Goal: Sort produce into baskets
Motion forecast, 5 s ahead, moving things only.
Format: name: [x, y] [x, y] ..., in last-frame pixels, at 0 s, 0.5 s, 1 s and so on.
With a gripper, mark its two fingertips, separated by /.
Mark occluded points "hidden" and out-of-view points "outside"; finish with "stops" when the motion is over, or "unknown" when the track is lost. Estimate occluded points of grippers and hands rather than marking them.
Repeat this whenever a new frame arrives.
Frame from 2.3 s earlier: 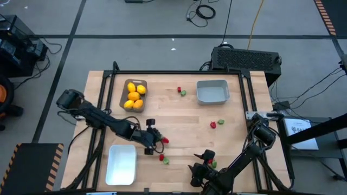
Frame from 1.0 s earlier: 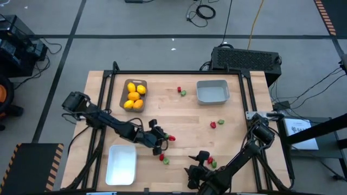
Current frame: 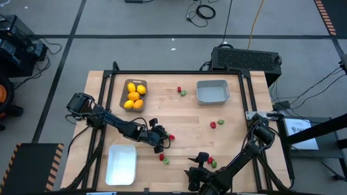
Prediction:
green strawberry: [166, 135] hidden hidden hidden hidden hidden hidden hidden [132, 160] hidden [133, 157]
robot's left gripper: [167, 133]/[168, 138] [166, 133]/[167, 139] [163, 131]/[164, 138] [161, 131]/[163, 138] [162, 133]/[164, 139] [161, 137]/[161, 140] [139, 150]/[139, 153] [126, 163]/[126, 166] [127, 161]/[128, 166] [129, 161]/[130, 169] [151, 162]/[150, 170]
robot's right gripper: [185, 169]/[189, 158] [185, 169]/[189, 158] [185, 170]/[189, 159] [185, 170]/[188, 159] [185, 170]/[188, 159] [185, 170]/[188, 159] [185, 170]/[188, 159] [184, 172]/[187, 160] [185, 179]/[188, 167] [184, 183]/[187, 171] [185, 186]/[188, 173]

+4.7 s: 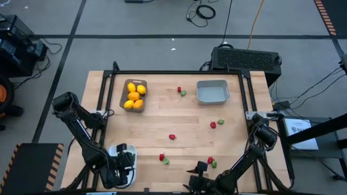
green strawberry: [166, 161] [166, 161] hidden hidden hidden hidden hidden hidden hidden hidden [128, 167]
robot's left gripper: [135, 162]/[135, 169] [163, 164]/[162, 172] [176, 171]/[175, 178] [177, 167]/[176, 175] [171, 161]/[169, 169] [169, 157]/[167, 164] [169, 158]/[167, 164] [170, 160]/[169, 163] [158, 160]/[157, 164] [130, 164]/[129, 169] [131, 165]/[131, 170]

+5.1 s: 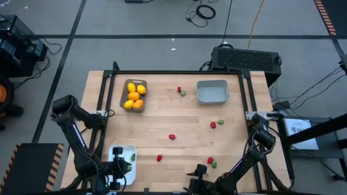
robot's left gripper: [132, 165]/[131, 170] [138, 169]/[138, 174] [141, 167]/[141, 172] [142, 166]/[141, 171] [142, 165]/[142, 170] [133, 163]/[133, 167] [132, 156]/[132, 165] [160, 146]/[160, 155] [186, 127]/[186, 135] [186, 90]/[189, 96] [187, 81]/[191, 85]
robot's right gripper: [184, 187]/[187, 174] [184, 187]/[187, 174] [184, 187]/[187, 174] [184, 187]/[187, 174] [185, 188]/[187, 175] [185, 188]/[187, 175] [185, 187]/[186, 175] [188, 165]/[189, 153] [202, 144]/[204, 132] [210, 133]/[210, 120] [215, 116]/[217, 104]

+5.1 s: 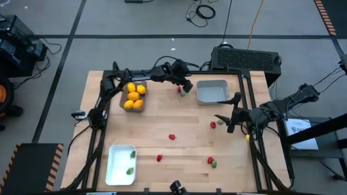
red strawberry: [179, 89] hidden hidden hidden hidden hidden hidden hidden [172, 84] hidden [172, 84]
robot's left gripper: [187, 81]/[191, 85] [182, 84]/[186, 89] [181, 88]/[185, 94] [181, 90]/[185, 95] [180, 91]/[184, 96] [180, 91]/[186, 95] [181, 92]/[186, 95] [183, 93]/[185, 95] [186, 97]/[186, 97] [174, 103]/[174, 103] [143, 136]/[143, 136]

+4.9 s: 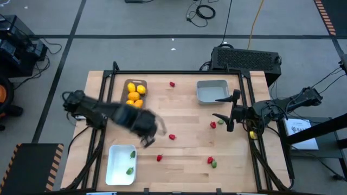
robot's left gripper: [146, 130]/[146, 130] [125, 157]/[125, 157] [125, 165]/[125, 165] [118, 164]/[121, 167] [150, 157]/[153, 160] [205, 154]/[205, 159] [219, 161]/[217, 171] [220, 161]/[218, 171] [218, 158]/[216, 168] stops
robot's right gripper: [212, 113]/[215, 101] [211, 126]/[210, 113] [210, 130]/[212, 120] [215, 139]/[216, 128] [214, 141]/[215, 131] [217, 146]/[218, 135] [218, 148]/[219, 138] stops

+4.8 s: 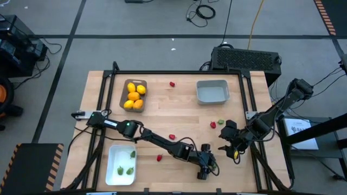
green strawberry: [213, 166] [214, 166] [213, 166] [213, 166] hidden hidden hidden hidden hidden [119, 164] [119, 164]
robot's left gripper: [216, 160]/[215, 170] [216, 160]/[215, 170] [216, 162]/[215, 169] [220, 161]/[220, 169] [206, 157]/[206, 164] [162, 154]/[163, 162] [142, 152]/[142, 160] [123, 150]/[125, 158] [125, 148]/[128, 158] [186, 146]/[186, 158] [195, 143]/[194, 154]
robot's right gripper: [219, 149]/[219, 138] [219, 149]/[219, 138] [219, 149]/[219, 138] [219, 149]/[219, 138] [219, 148]/[219, 138] [218, 148]/[219, 137] [218, 148]/[219, 137] [218, 148]/[219, 137] [218, 148]/[218, 137] [219, 127]/[224, 118] [221, 125]/[223, 115]

